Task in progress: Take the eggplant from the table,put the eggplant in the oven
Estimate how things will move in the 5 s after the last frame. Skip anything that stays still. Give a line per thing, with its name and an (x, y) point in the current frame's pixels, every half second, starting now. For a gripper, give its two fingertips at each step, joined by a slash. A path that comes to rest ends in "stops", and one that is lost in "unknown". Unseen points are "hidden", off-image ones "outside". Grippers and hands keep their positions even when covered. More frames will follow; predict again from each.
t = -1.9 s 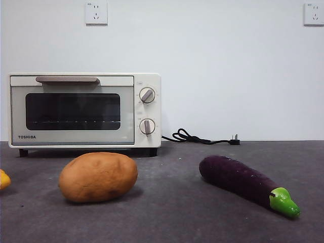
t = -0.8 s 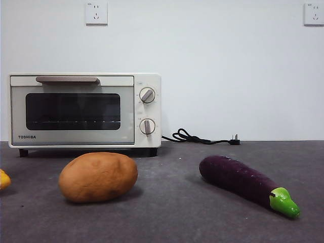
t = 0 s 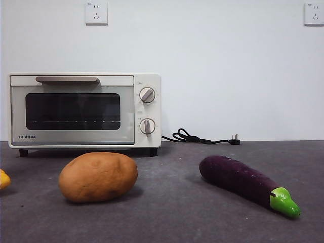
oven door with glass window: (72, 110) (72, 110) (72, 110) (72, 110) (72, 110) (72, 110) (72, 110) (72, 110) (72, 110) (69, 110) (66, 113)
left gripper: outside outside (40, 12)/(41, 11) (43, 53)/(44, 51) (48, 66)/(49, 64) (47, 67)/(48, 65) (52, 73)/(53, 71) (56, 76)/(57, 74) (67, 77)/(68, 75) (81, 82)/(83, 80) (84, 67)/(85, 65)

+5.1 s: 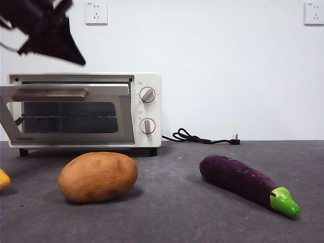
purple eggplant: (246, 184) (246, 184) (246, 184) (246, 184) (246, 184) (246, 184) (246, 184) (244, 184) (239, 184) (222, 157) (162, 84)
oven door with glass window: (65, 114) (61, 139) (60, 148) stops
right gripper: outside outside outside outside (241, 18)/(289, 57) (215, 105)/(266, 126) (223, 151)/(276, 161) (241, 189)/(290, 192) (252, 202)/(281, 197) (241, 180)/(260, 173) (174, 97)/(191, 104)

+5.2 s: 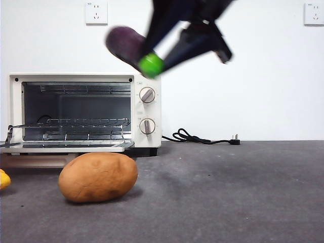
purple eggplant: (133, 50) (89, 53) (52, 69) (51, 95) (75, 105) (94, 102) (98, 108) (99, 116) stops
right gripper: (139, 59)/(156, 73) (84, 56)/(99, 74) (36, 66)/(47, 84) (32, 89)/(38, 104) (57, 99)/(60, 113) (74, 98)/(78, 112) (76, 95)/(83, 114) (75, 91)/(85, 116) (73, 90)/(83, 114) (69, 85)/(80, 109) (71, 63)/(89, 87)

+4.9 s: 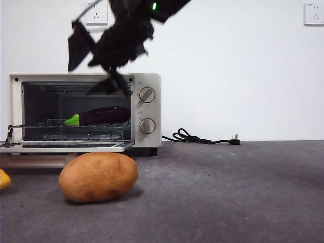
right gripper: (69, 71)/(87, 94) (80, 9)/(104, 33) outside outside outside outside outside outside outside outside outside

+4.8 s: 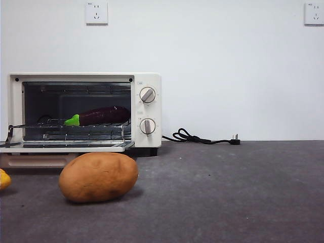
purple eggplant: (99, 116) (101, 115) (104, 111) (107, 111) stops
oven door with glass window: (60, 148) (61, 142) (65, 123) (70, 110) stops
left gripper: outside outside outside (11, 112)/(12, 109) (15, 91)/(16, 89) (19, 41)/(20, 39) outside outside outside outside outside

